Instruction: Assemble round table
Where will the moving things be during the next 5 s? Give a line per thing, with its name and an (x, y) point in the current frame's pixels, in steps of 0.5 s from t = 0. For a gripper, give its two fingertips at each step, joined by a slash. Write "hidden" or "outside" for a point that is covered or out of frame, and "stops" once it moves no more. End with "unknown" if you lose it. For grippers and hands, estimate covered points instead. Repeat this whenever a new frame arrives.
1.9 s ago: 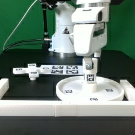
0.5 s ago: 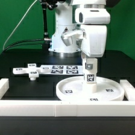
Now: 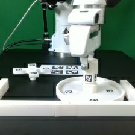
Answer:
gripper: (85, 69)/(89, 66) (85, 68)/(94, 66) (82, 68)/(96, 67) (86, 67)/(99, 68) (88, 67)/(100, 69) (85, 67)/(106, 68) (84, 68)/(106, 67) (85, 70)/(103, 66) (92, 70)/(101, 65) (100, 71)/(100, 65) (103, 71)/(92, 65)

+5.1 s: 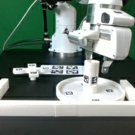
gripper: (103, 71)/(90, 66) (100, 72)/(84, 66) (96, 71)/(86, 67) (94, 71)/(88, 67) (89, 70)/(93, 68) (87, 70)/(96, 68) (85, 68)/(99, 68) (85, 67)/(100, 68) (82, 67)/(103, 68) (82, 69)/(103, 67) (90, 69)/(101, 64)

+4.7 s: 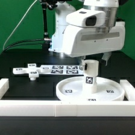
gripper: (84, 69)/(101, 66) (91, 70)/(99, 64) (90, 70)/(92, 64) (88, 69)/(92, 65) (87, 68)/(96, 65) (85, 68)/(98, 66) (84, 67)/(98, 67) (85, 66)/(98, 67) (88, 65)/(96, 69) (87, 62)/(102, 67) (79, 46)/(98, 46)

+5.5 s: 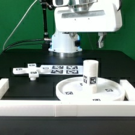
gripper: (79, 46)/(98, 47) (70, 49)/(92, 48) (63, 53)/(83, 50) (54, 54)/(71, 51) (34, 57)/(50, 54) (31, 58)/(47, 55) (21, 66)/(36, 61) (21, 67)/(35, 62) (23, 67)/(37, 63) (26, 69)/(39, 64) (25, 69)/(38, 64)

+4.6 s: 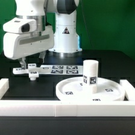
white cross-shaped table base: (32, 71) (32, 71) (32, 71) (36, 68) (39, 65) (42, 62) (63, 55) (83, 48) (86, 47) (98, 46) (97, 48)
gripper: (25, 69)/(38, 64) (25, 70)/(38, 65) (25, 72)/(38, 67) (26, 74)/(38, 68) (28, 73)/(36, 69) (34, 66)/(44, 63) (58, 49)/(69, 47) (77, 48)/(89, 46) (80, 47)/(92, 45) (92, 45)/(104, 44) (92, 48)/(104, 46)

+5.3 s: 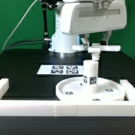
white cross-shaped table base: (96, 50) (94, 52) (91, 55) (90, 57) (90, 57) (90, 58) (91, 58) (92, 58) (92, 58) stops
gripper: (90, 49)/(102, 47) (85, 52)/(97, 49) (84, 55)/(95, 53) (84, 57)/(96, 55) (84, 57)/(96, 55) (82, 57)/(97, 56) (84, 57)/(100, 57) (86, 57)/(97, 57) (89, 57)/(95, 58) (88, 57)/(95, 58) (89, 42)/(100, 41)

